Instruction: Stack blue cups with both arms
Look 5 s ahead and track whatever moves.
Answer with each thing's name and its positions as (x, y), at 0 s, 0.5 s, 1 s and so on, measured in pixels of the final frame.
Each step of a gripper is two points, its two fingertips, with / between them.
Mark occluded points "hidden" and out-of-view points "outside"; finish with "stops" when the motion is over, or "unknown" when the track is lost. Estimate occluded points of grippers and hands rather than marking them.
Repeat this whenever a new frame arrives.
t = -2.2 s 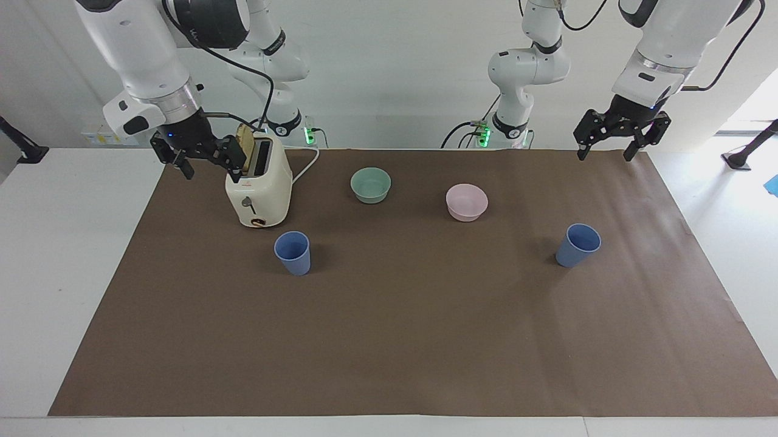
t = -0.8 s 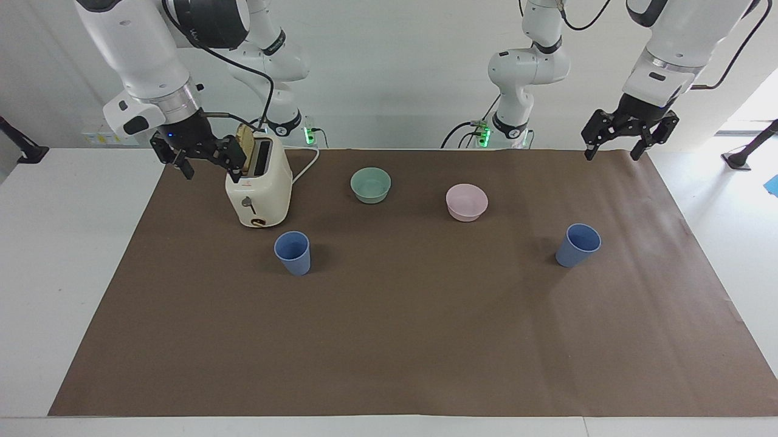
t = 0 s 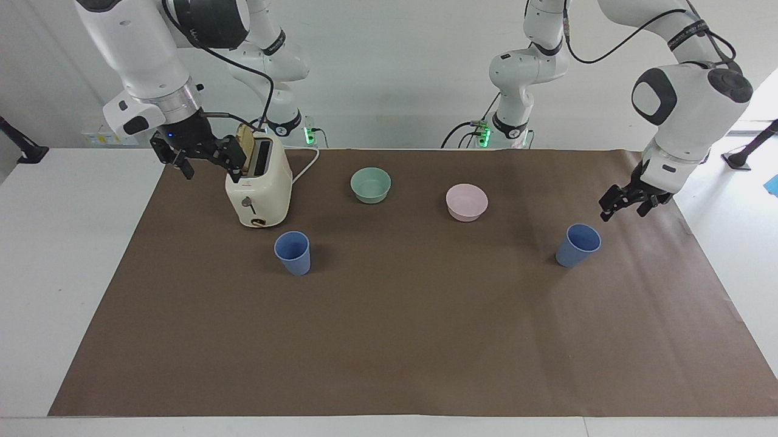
blue cup: (577, 245) (577, 245) (577, 245) (588, 245) (579, 245) (526, 249) (451, 254) (425, 256) stops
robot's left gripper: (608, 218)/(642, 213) (590, 237)/(621, 232) (586, 242)/(608, 238) (601, 242)/(602, 242) (623, 237)/(625, 236) (533, 240)/(535, 240) (459, 248)/(461, 248) (438, 250)/(439, 250) (434, 254)/(437, 254) (438, 260)/(466, 253) (508, 245)/(544, 238)

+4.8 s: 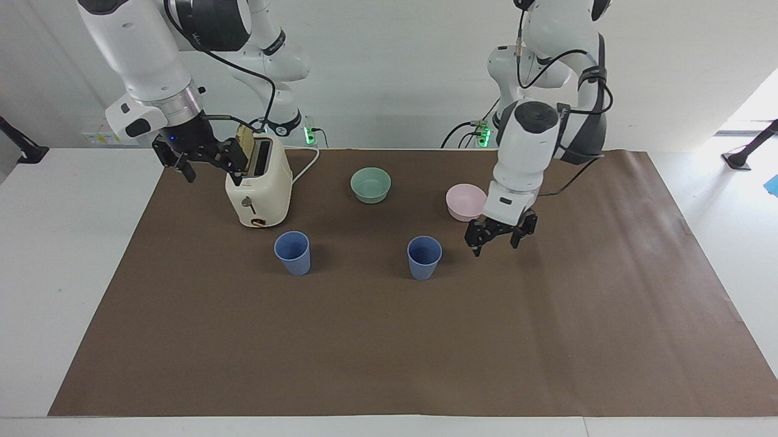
blue cup: (293, 252) (293, 252) (293, 252) (293, 252) (292, 252) (290, 253) (311, 248) (351, 237) (398, 228) (433, 230) (432, 234)
robot's left gripper: (479, 255)/(514, 247) (551, 225)/(590, 221) (576, 194)/(618, 193) (588, 161)/(631, 161) (592, 146)/(636, 147) stops
robot's right gripper: (195, 180)/(237, 183) (226, 222)/(264, 224) (245, 247)/(281, 248) (260, 250)/(295, 250) (269, 252)/(288, 252) (277, 254)/(278, 254) (288, 245)/(290, 245) (333, 232)/(335, 232) (378, 227)/(380, 227) (416, 231)/(418, 231) (415, 234)/(416, 234)

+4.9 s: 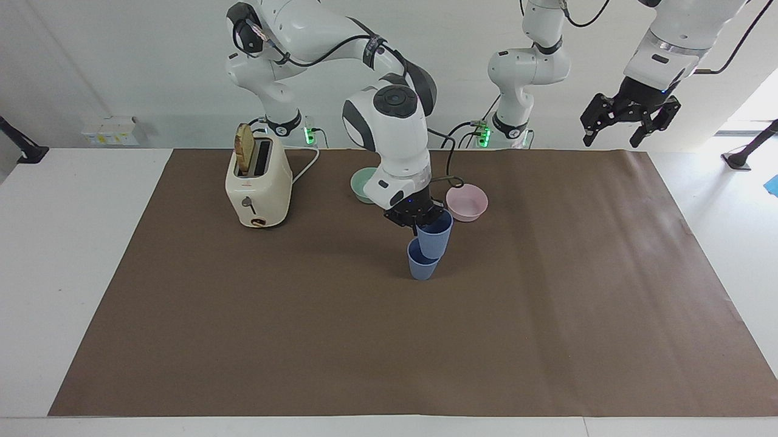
blue cup: (434, 233) (425, 239) (424, 241) (424, 246) (424, 252) stops
robot's right gripper: (416, 233)/(417, 233) (409, 239)/(410, 239) (407, 240)/(408, 240) (407, 245)/(409, 245) (397, 246)/(418, 246) (358, 243)/(396, 244) (286, 218)/(329, 217) (205, 183)/(253, 181) (187, 153)/(235, 153) stops

